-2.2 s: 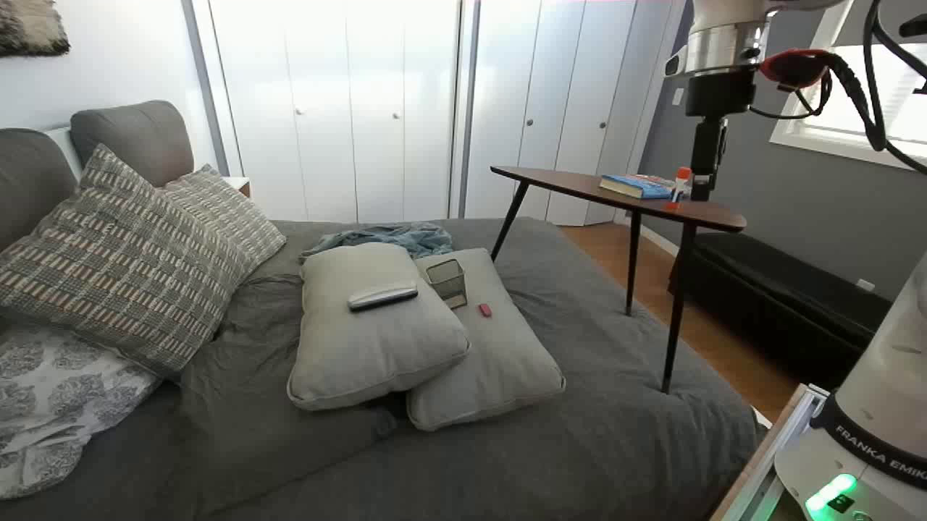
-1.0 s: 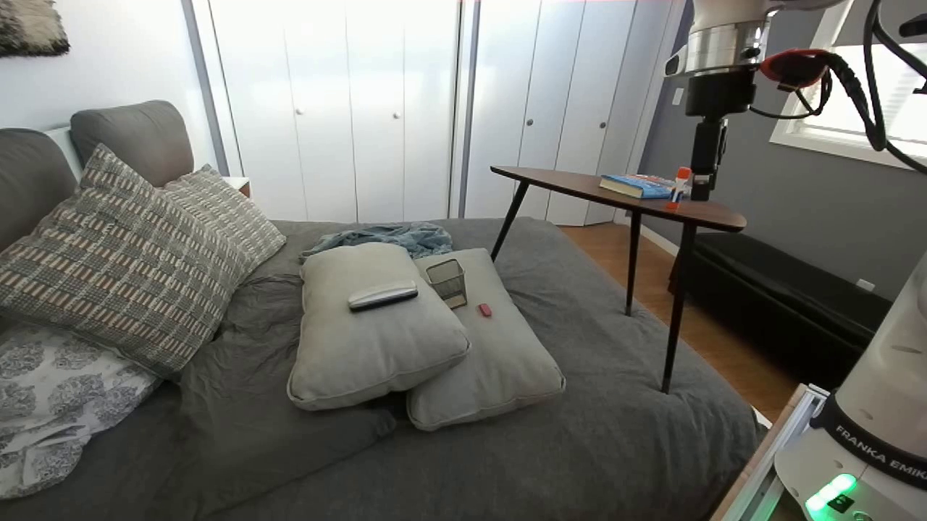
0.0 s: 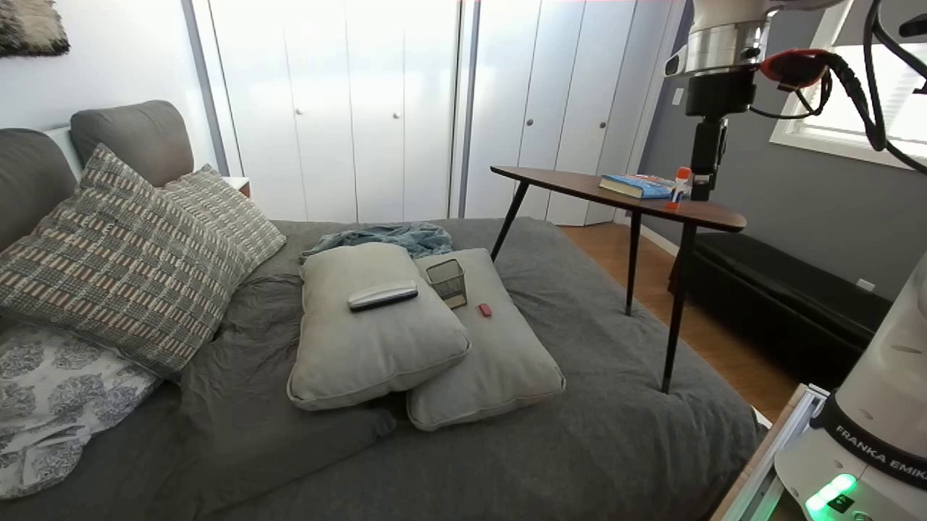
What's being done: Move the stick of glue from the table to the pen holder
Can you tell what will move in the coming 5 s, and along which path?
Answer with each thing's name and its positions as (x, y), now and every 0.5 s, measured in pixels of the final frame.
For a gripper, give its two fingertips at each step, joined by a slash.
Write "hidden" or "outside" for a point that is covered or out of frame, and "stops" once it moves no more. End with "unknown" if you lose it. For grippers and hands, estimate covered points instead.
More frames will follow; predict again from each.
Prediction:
gripper: (706, 189)/(699, 199) (683, 182)/(667, 187) (671, 157)/(646, 156) (706, 145)/(671, 138) (730, 145)/(691, 134) (742, 152)/(701, 142) (724, 159)/(686, 150) (708, 170)/(671, 164) (700, 170)/(670, 165) (695, 176)/(672, 172) (687, 175)/(676, 173)

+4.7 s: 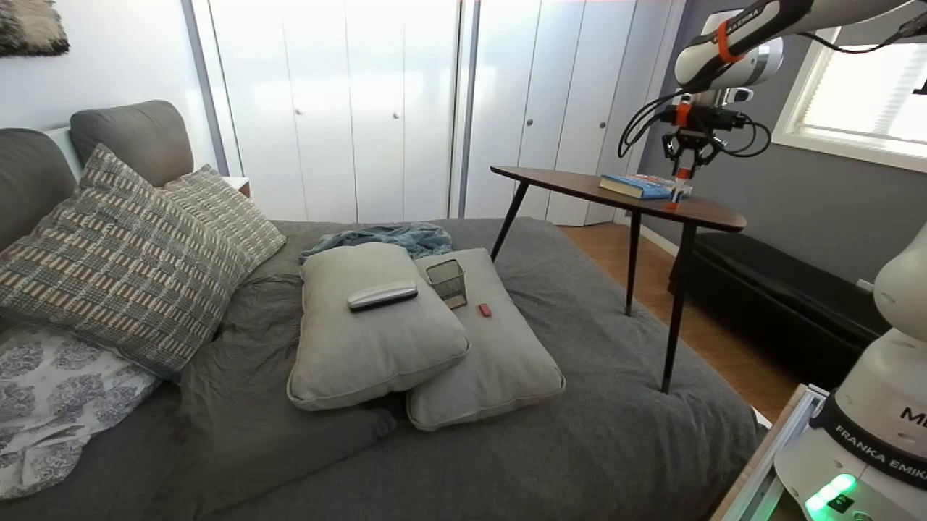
glue stick with orange cap: (679, 188) (664, 173) (625, 162) (599, 155) (600, 154) (596, 144) (590, 130) (570, 133) (521, 161) (484, 205) (465, 234)
gripper: (692, 177)/(676, 174) (677, 164)/(665, 161) (624, 136)/(611, 135) (613, 138)/(600, 138) (613, 138)/(600, 138) (608, 122)/(596, 121) (602, 117)/(590, 117) (582, 112)/(570, 113) (528, 148)/(518, 152) (477, 186)/(469, 191) (471, 223)/(463, 229)

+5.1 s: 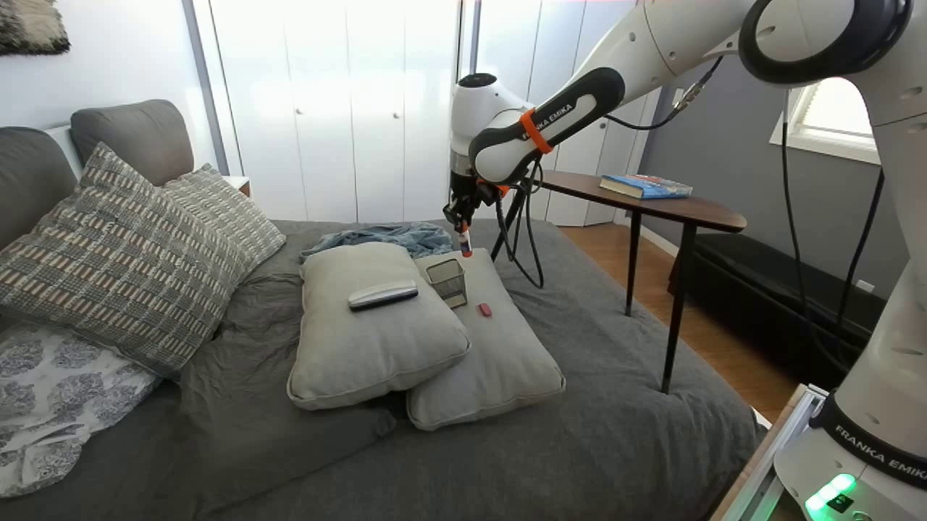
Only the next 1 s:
glue stick with orange cap: (463, 237) (444, 240) (437, 243)
gripper: (467, 224)/(460, 230) (448, 225)/(442, 230) (442, 223)/(436, 229)

